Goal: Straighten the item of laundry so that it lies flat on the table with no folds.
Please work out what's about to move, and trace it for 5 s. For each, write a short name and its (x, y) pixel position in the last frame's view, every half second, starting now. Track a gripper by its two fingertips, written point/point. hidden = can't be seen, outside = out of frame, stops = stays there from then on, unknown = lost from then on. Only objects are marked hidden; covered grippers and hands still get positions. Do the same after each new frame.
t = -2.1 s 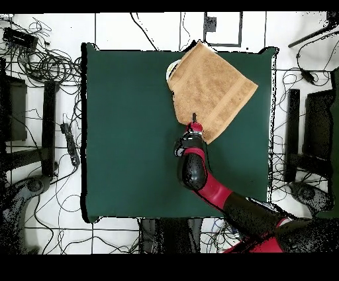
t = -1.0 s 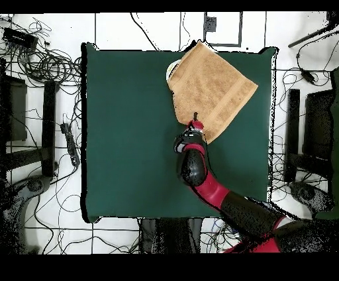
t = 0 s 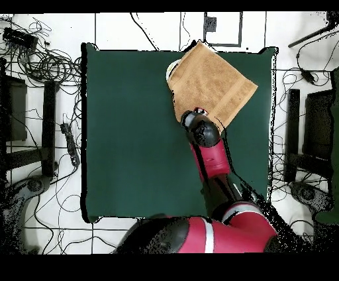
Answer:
tan towel: (209, 91) (208, 91) (203, 88) (182, 90) (166, 93) stops
white patterned plate: (181, 74) (181, 73) (179, 68) (165, 65) (150, 67) stops
gripper: (198, 114)/(193, 122) (196, 113)/(192, 121) (191, 109)/(187, 118) (161, 105)/(158, 114) (141, 108)/(138, 117) (141, 108)/(138, 117) (139, 109)/(136, 118) (139, 111)/(137, 120) (139, 116)/(137, 126) (166, 118)/(165, 128) (198, 104)/(197, 114)

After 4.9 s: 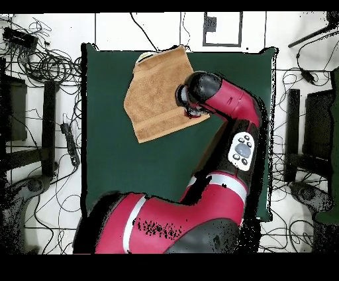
gripper: (197, 104)/(196, 114) (207, 100)/(205, 110) (207, 100)/(205, 110) (208, 98)/(206, 108) (210, 100)/(208, 109) (210, 100)/(208, 109) (209, 105)/(209, 105) (209, 105)/(209, 105) (210, 106)/(210, 106) (222, 109)/(222, 109) (256, 125)/(256, 125)

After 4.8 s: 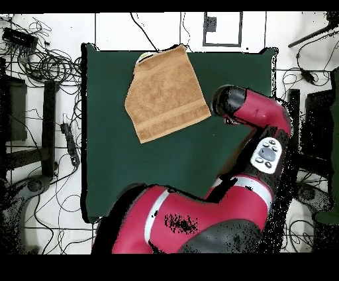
gripper: (239, 117)/(239, 117) (272, 132)/(272, 132) (268, 132)/(268, 132) (253, 128)/(252, 128) (247, 120)/(244, 131) (234, 116)/(232, 127) (216, 108)/(214, 118) (211, 103)/(208, 113) (212, 102)/(209, 111) (212, 101)/(209, 110) (211, 105)/(211, 105)

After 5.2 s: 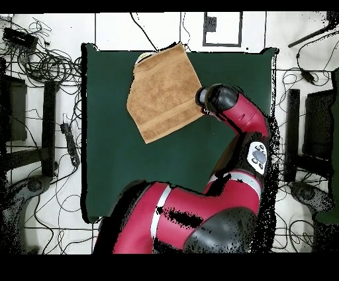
tan towel: (166, 93) (166, 93) (167, 94) (168, 94) (175, 99) (205, 117) (225, 133) (229, 135) stops
white patterned plate: (149, 67) (149, 67) (149, 67) (151, 68) (160, 71) (194, 88) (215, 105) (217, 107) stops
gripper: (211, 104)/(211, 104) (211, 105)/(211, 105) (212, 107)/(212, 107) (212, 107)/(212, 107) (220, 113)/(220, 113) (252, 144)/(252, 144) (272, 159)/(272, 159) (271, 156)/(271, 156) (264, 147)/(263, 152) (259, 143)/(257, 153) (259, 144)/(257, 153)

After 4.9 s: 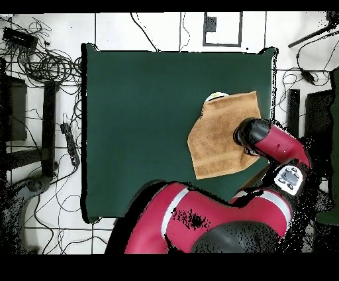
gripper: (259, 143)/(256, 153) (269, 156)/(267, 166) (313, 175)/(311, 187) (318, 159)/(315, 172) (299, 114)/(294, 127) (283, 105)/(279, 118) (274, 103)/(270, 116) (269, 100)/(265, 113) (271, 95)/(268, 108) (269, 92)/(266, 105) (262, 89)/(259, 102)

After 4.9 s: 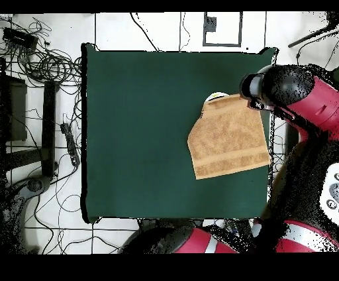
gripper: (263, 89)/(260, 102) (257, 86)/(254, 99) (242, 81)/(239, 94) (224, 81)/(222, 93) (214, 84)/(212, 95) (209, 83)/(207, 95) (212, 84)/(210, 95) (218, 81)/(216, 93) (219, 83)/(219, 94) (217, 82)/(218, 94) (216, 81)/(220, 92)

